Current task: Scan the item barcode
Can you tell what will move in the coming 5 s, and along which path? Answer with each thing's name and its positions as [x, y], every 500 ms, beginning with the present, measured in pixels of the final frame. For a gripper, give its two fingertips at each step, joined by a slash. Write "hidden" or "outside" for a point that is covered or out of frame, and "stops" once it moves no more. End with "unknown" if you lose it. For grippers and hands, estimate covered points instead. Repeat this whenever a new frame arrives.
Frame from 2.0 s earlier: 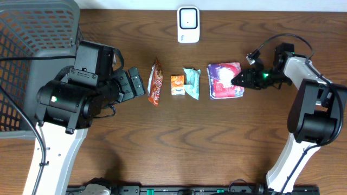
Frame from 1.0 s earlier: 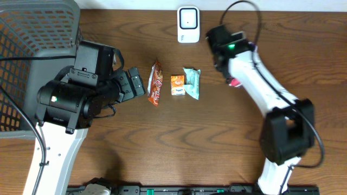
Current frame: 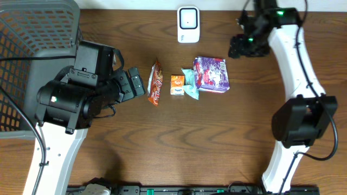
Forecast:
purple and pink pack: [211, 74] [211, 74] [211, 74] [213, 74] [217, 74] [217, 74] [217, 74] [220, 76] [225, 76] [230, 76] [238, 78]
right gripper: [231, 50]/[230, 55] [213, 69]/[217, 74] [197, 70]/[199, 77] [201, 75]/[201, 81] [208, 61]/[211, 67] [209, 56]/[212, 61] [201, 67]/[199, 72] [203, 72]/[200, 77] [217, 70]/[216, 74] [234, 67]/[236, 71] [249, 57]/[254, 59]

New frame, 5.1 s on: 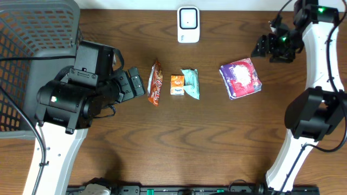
purple and pink pack: [240, 79] [237, 76] [223, 64] [194, 16] [205, 16] [305, 31] [310, 39] [315, 46] [318, 51] stops
right gripper: [252, 54]/[257, 56] [241, 66]/[245, 68] [229, 61]/[232, 63] [201, 11]/[204, 16] [211, 15]/[213, 20] [313, 33]/[316, 37] [278, 33]/[282, 41] [243, 34]/[249, 44] [215, 45]/[222, 54] [196, 71]/[203, 72] [189, 83]/[195, 81]

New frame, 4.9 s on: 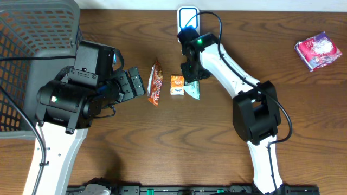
light teal packet: [191, 83] [198, 89] [202, 68] [196, 76] hidden [200, 82] [199, 84] [201, 82] [204, 81] stops
right gripper: [188, 81]/[194, 80] [194, 89]/[198, 88] [198, 68]/[200, 72] [191, 82]/[189, 91] [192, 80]/[191, 87] [202, 77]/[207, 78] [199, 84]/[202, 85] [197, 86]/[198, 89] [196, 87]/[194, 94] [194, 86]/[191, 94] [193, 84]/[189, 92]

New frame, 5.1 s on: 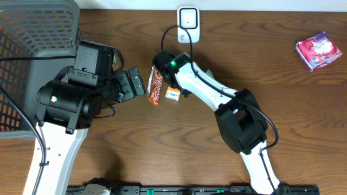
light teal packet: [205, 80] [213, 78] [234, 68] [242, 74] [211, 51] [190, 24] [244, 34] [305, 57] [327, 76] [310, 73] [309, 71]
right gripper: [192, 84]/[189, 92] [203, 84]/[200, 90] [225, 75]/[222, 80] [236, 72]/[234, 75] [206, 49]/[208, 52] [185, 25]/[187, 30] [242, 32]/[244, 36] [306, 51]/[309, 55] [329, 70]/[331, 75] [313, 67]/[316, 72] [310, 43]/[315, 51]

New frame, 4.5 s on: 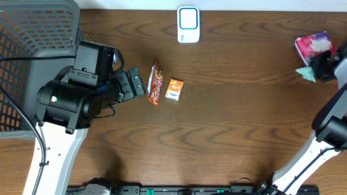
small orange packet: [174, 89] [174, 89] [174, 89] [174, 89] [174, 89] [174, 89] [181, 78] [192, 70] [198, 52] [201, 20] [203, 2]
right gripper: [311, 67]/[314, 72] [310, 41]/[315, 49] [273, 38]/[280, 46] [183, 69]/[190, 72] [173, 85]/[181, 90] [172, 85]/[178, 90] [181, 75]/[184, 78] [192, 67]/[195, 70] [197, 50]/[200, 52] [199, 22]/[202, 23] [197, 6]/[200, 7]

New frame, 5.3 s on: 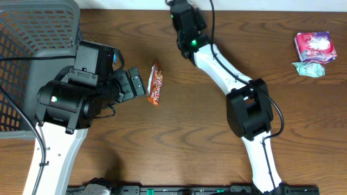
red-brown snack bar: [155, 82] [155, 82] [155, 82] [155, 82] [155, 82] [155, 83] [152, 85] [163, 78] [189, 83] [197, 83] [198, 81]
right gripper: [191, 8]/[195, 10] [250, 36]/[252, 42] [265, 41]/[266, 47] [258, 44]/[259, 51] [178, 45]/[181, 56] [152, 73]/[159, 74] [149, 83]/[154, 84] [160, 80]/[165, 80] [183, 83]/[181, 86] [194, 77]/[196, 79] [201, 71]/[207, 70]

